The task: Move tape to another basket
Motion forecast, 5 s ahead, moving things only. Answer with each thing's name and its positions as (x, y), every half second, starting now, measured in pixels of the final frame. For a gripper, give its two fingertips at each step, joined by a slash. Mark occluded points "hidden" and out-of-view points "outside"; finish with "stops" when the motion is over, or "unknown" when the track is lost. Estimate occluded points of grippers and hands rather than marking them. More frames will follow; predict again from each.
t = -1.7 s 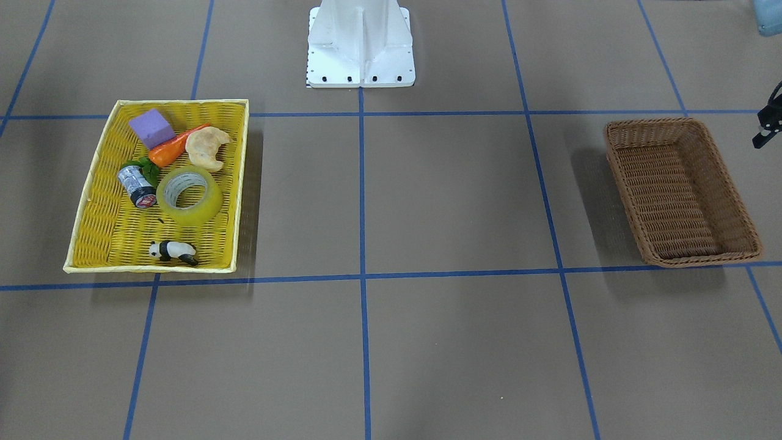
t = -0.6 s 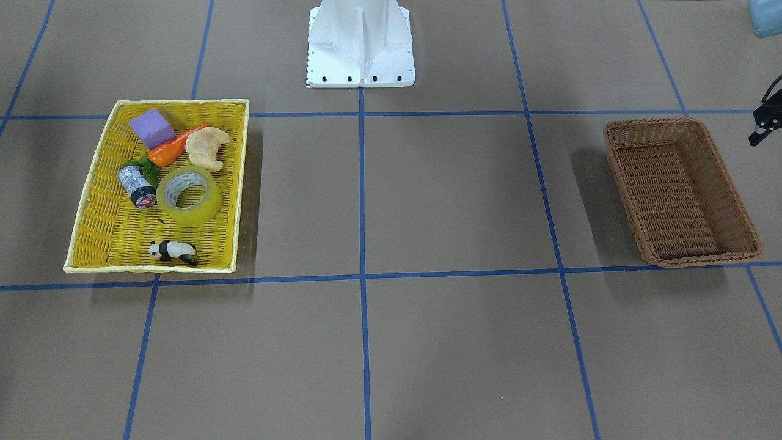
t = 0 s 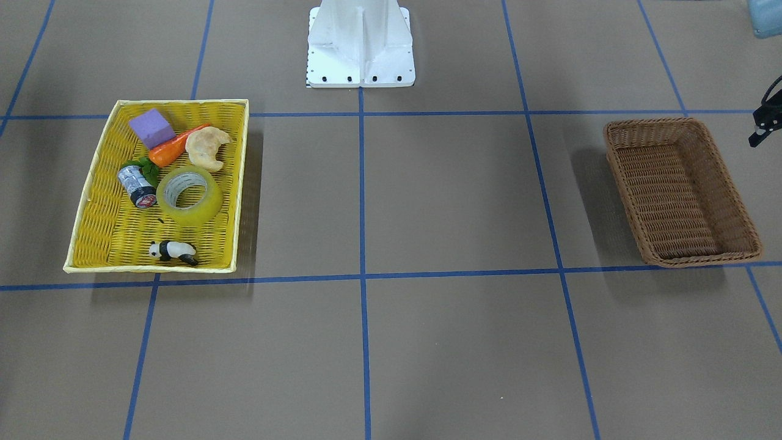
yellow tape roll: (189, 196) (189, 196) (189, 196) (189, 196) (189, 196) (189, 196) (189, 195) (189, 193) (189, 192) (202, 191) (222, 189)
robot's left gripper: outside/(753, 145) outside/(753, 145) outside/(753, 145) outside/(753, 144) outside/(752, 144) outside/(752, 144) outside/(752, 144) outside/(752, 144) outside/(752, 145) outside/(747, 147) (711, 173)/(666, 163)
robot's right gripper: outside outside outside outside (100, 187)/(51, 209) (176, 193)/(133, 216) (185, 193)/(147, 215) (182, 199)/(149, 218) (174, 204)/(163, 211) (166, 201)/(157, 207) (199, 201)/(190, 206)

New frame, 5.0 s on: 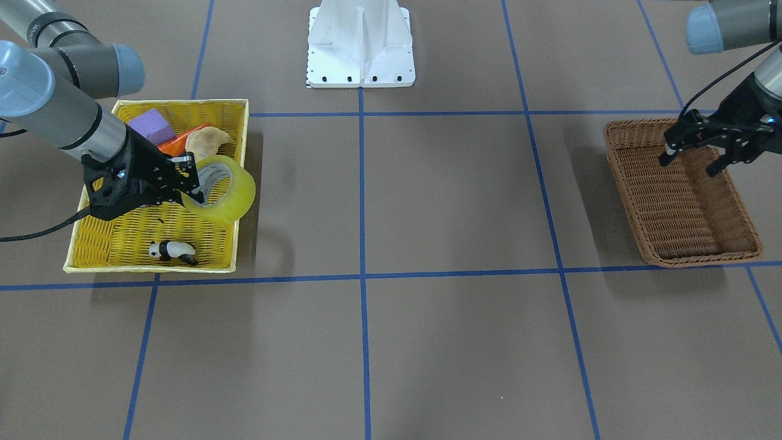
yellow tape roll: (222, 189) (270, 164) (307, 139) (333, 123) (353, 118) (374, 113) (383, 107) (387, 100) (389, 97) (390, 94) (392, 92)
robot's left gripper: (710, 173)/(665, 163) (605, 174)/(566, 162) (512, 152)/(479, 138) (487, 156)/(458, 137) (447, 146)/(421, 123) (425, 126)/(411, 99) (420, 123)/(417, 95) (409, 117)/(406, 87) (402, 104)/(402, 73) (397, 91)/(400, 60) (396, 88)/(399, 63)
robot's right gripper: (200, 201)/(190, 205) (261, 172)/(252, 177) (297, 148)/(289, 154) (323, 141)/(316, 148) (357, 133)/(352, 141) (367, 128)/(363, 135) (367, 125)/(364, 132) (380, 116)/(378, 122) (384, 113)/(382, 120) (385, 109)/(382, 116) (385, 107)/(383, 114)

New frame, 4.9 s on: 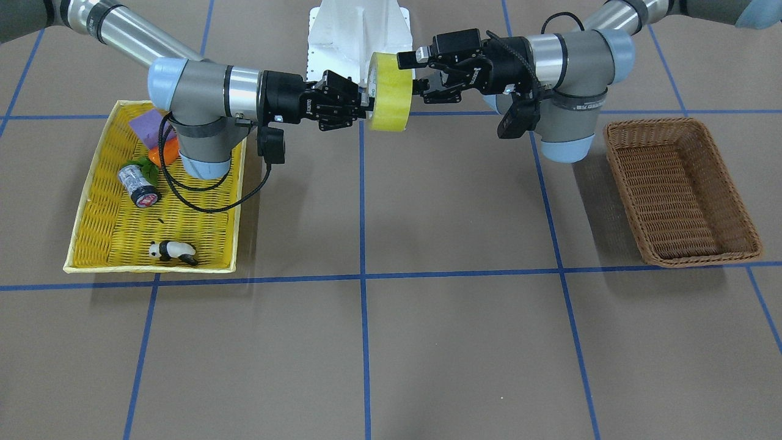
yellow tape roll: (391, 92) (394, 91) (398, 91) (451, 108) (555, 142) (623, 163) (662, 173) (699, 182) (710, 181) (720, 180) (722, 169)
robot's left gripper: (396, 88)/(399, 61) (395, 86)/(397, 68) (396, 80)/(397, 72) (418, 80)/(419, 72) (535, 128)/(538, 120) (654, 174)/(654, 170) (690, 184)/(686, 183) (688, 186)/(684, 187) (697, 192)/(692, 194) (705, 183)/(697, 185) (699, 170)/(691, 172)
robot's right gripper: (385, 107)/(382, 114) (387, 107)/(385, 114) (386, 98)/(379, 120) (366, 95)/(362, 123) (340, 112)/(334, 146) (311, 133)/(303, 168) (271, 163)/(257, 197) (209, 192)/(190, 220) (124, 222)/(104, 241) (69, 238)/(41, 257) (36, 252)/(2, 270)

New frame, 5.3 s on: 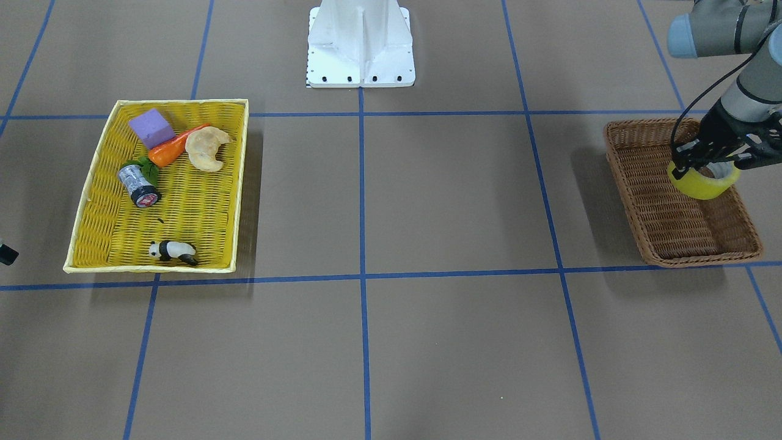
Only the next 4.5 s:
yellow tape roll: (704, 174) (693, 179) (681, 185) (673, 189) (667, 190) stops
robot's left gripper: (686, 174)/(677, 175) (665, 183)/(657, 184) (660, 186)/(651, 187) (661, 187)/(643, 189) (673, 180)/(633, 183) (719, 171)/(675, 167) (770, 163)/(722, 160) outside/(745, 152) stops
robot's right gripper: (16, 260)/outside outside outside outside outside outside outside stops

